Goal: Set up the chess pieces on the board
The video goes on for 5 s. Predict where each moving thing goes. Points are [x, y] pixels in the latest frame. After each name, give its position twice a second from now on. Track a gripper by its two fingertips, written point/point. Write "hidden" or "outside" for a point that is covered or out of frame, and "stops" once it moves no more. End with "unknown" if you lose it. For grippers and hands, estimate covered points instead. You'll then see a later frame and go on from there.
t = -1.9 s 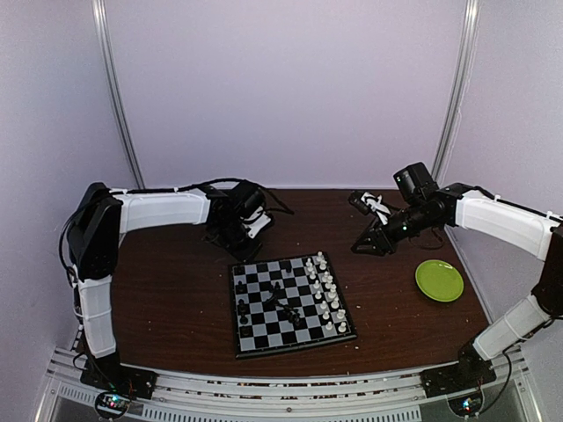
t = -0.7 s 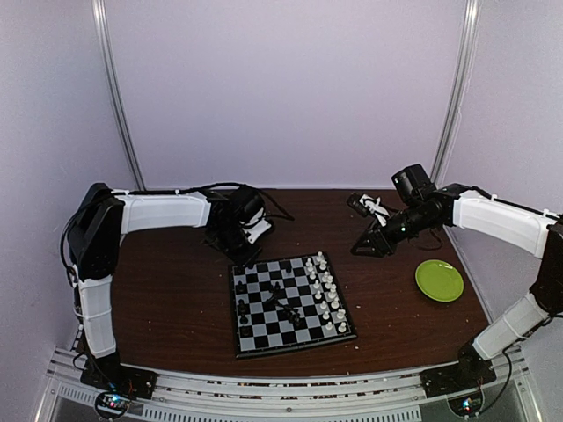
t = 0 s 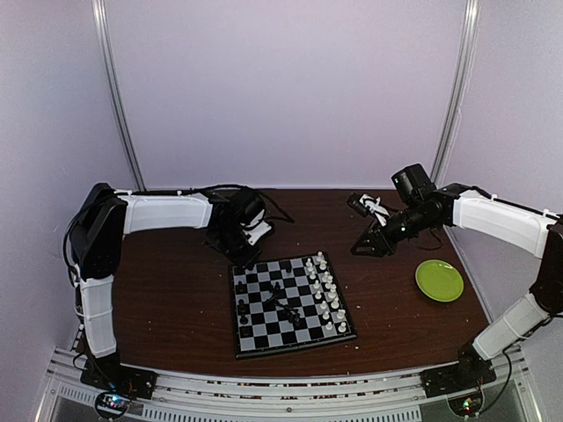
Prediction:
black pawn: [289, 267] [289, 267] [289, 267] [289, 267] [288, 267] [280, 264] [259, 274] [252, 277] stops
left gripper: [246, 267]/[252, 264] [250, 267]/[257, 264] [267, 249]/[278, 245] [284, 270]/[293, 265] [285, 267]/[290, 264] [277, 265]/[283, 262] [256, 276]/[262, 273] [250, 279]/[256, 275] stops

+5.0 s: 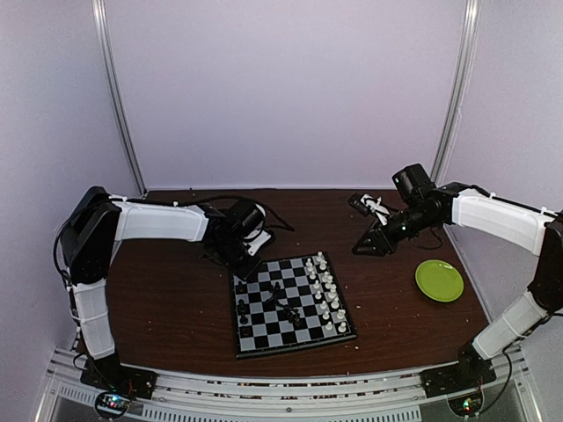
tall black chess piece: [270, 300] [270, 300] [270, 300] [270, 300] [268, 299] [264, 286] [265, 259] hidden hidden hidden [303, 235]
left gripper: [246, 280]/[255, 275] [252, 273]/[264, 268] [263, 293]/[277, 286] [262, 303]/[273, 295] [263, 304]/[271, 297] [260, 290]/[266, 284] [259, 264]/[265, 258] [259, 263]/[265, 258] [259, 263]/[265, 258] [260, 250]/[265, 245] [275, 237]/[279, 230]
right gripper: [352, 251]/[355, 254] [352, 251]/[355, 254] [352, 251]/[355, 254] [352, 251]/[355, 254] [352, 250]/[355, 254] [349, 246]/[351, 254] [333, 242]/[334, 261] [303, 254]/[306, 265] [281, 262]/[286, 268] [292, 248]/[294, 255] [305, 234]/[305, 240]

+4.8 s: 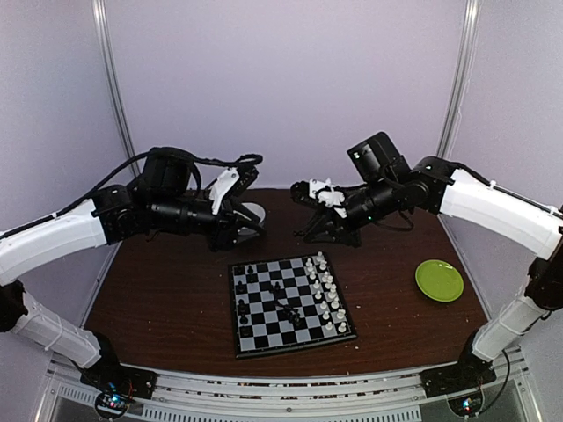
tall black chess piece: [302, 234] [304, 236] [307, 237] [296, 242] [251, 262] [242, 281] [242, 290] [242, 295] stops
left gripper: [261, 236]/[266, 229] [290, 238]/[294, 230] [307, 238]/[309, 231] [296, 243]/[298, 239] [249, 265]/[255, 260] [238, 282]/[245, 278] [238, 289]/[245, 286] [238, 294]/[246, 291] [238, 296]/[246, 292] [236, 281]/[250, 275] [240, 227]/[251, 217]
right gripper: [304, 233]/[304, 239] [306, 234]/[307, 240] [309, 236]/[310, 242] [321, 239]/[322, 248] [346, 244]/[347, 258] [345, 244]/[347, 258] [345, 245]/[347, 259] [345, 245]/[347, 260] [345, 246]/[347, 260] [346, 244]/[347, 259] [331, 250]/[334, 260]

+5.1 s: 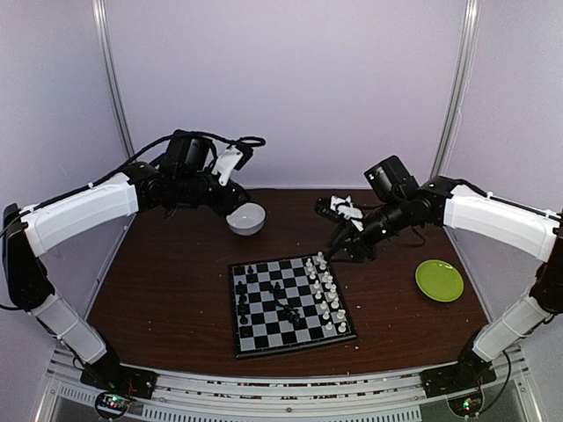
black pawn: [277, 286] [277, 286] [277, 286] [277, 286] [277, 283] [271, 273] [252, 280] [252, 285] stops
left gripper: [241, 208]/[251, 198] [205, 187]/[215, 171] [210, 192]/[220, 180] [211, 194]/[221, 182] [212, 194]/[223, 182] [212, 195]/[223, 183] [212, 195]/[223, 183] [212, 195]/[223, 183] [212, 194]/[223, 182] [216, 199]/[226, 187] [233, 224]/[243, 214]
right gripper: [325, 252]/[329, 260] [290, 275]/[297, 279] [273, 281]/[282, 285] [273, 283]/[281, 287] [274, 281]/[279, 284] [268, 270]/[273, 273] [250, 277]/[255, 280] [250, 283]/[255, 285] [249, 284]/[256, 287] [265, 275]/[273, 278] [318, 284]/[325, 289]

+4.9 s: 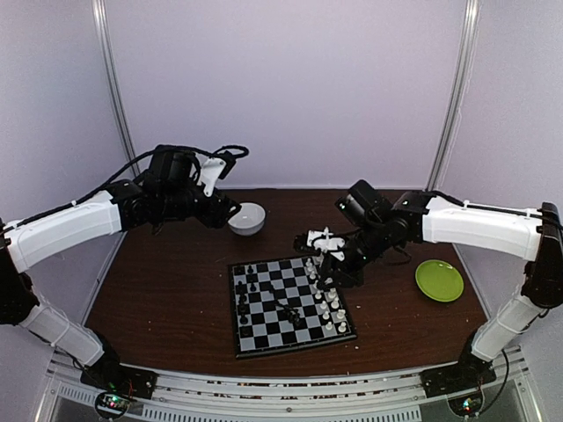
slender black chess piece: [282, 306] [282, 306] [282, 306] [282, 306] [282, 306] [282, 306] [282, 303] [283, 297] [285, 287] [287, 283] [287, 289]
left gripper: [230, 218]/[241, 207] [248, 266]/[260, 259] [275, 297]/[287, 291] [277, 305]/[288, 299] [278, 308]/[287, 302] [280, 307]/[285, 303] [279, 305]/[284, 300] [279, 299]/[284, 294] [281, 290]/[284, 285] [282, 287]/[284, 282] [283, 294]/[286, 288]
right gripper: [316, 284]/[323, 289] [332, 281]/[338, 287] [349, 262]/[353, 266] [350, 263]/[354, 267] [349, 264]/[353, 268] [349, 266]/[353, 270] [349, 265]/[352, 268] [339, 264]/[343, 267] [320, 264]/[323, 268] [308, 269]/[312, 274] [309, 270]/[313, 274]

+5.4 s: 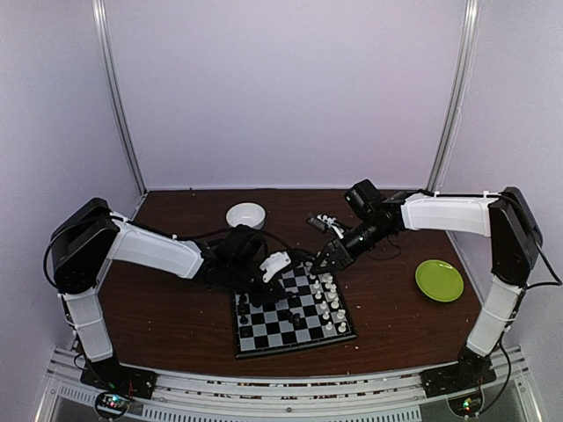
slender black chess piece: [289, 295] [289, 295] [289, 293] [290, 292] [290, 294] [289, 296] [287, 297] [290, 289] [297, 274] [300, 267] [290, 282]
left gripper: [283, 297]/[287, 292] [284, 297]/[288, 292] [285, 295]/[289, 290] [286, 295]/[289, 289] [285, 296]/[289, 291] [285, 298]/[288, 293] [283, 299]/[287, 294] [286, 292]/[290, 287] [292, 278]/[296, 273] [295, 270]/[297, 266] [284, 287]/[287, 281]
right gripper: [310, 270]/[313, 274] [310, 271]/[314, 275] [311, 271]/[315, 274] [314, 270]/[317, 274] [314, 270]/[318, 273] [314, 270]/[318, 274] [315, 271]/[318, 275] [329, 259]/[332, 263] [345, 246]/[347, 250] [336, 256]/[339, 260] [330, 262]/[333, 267]

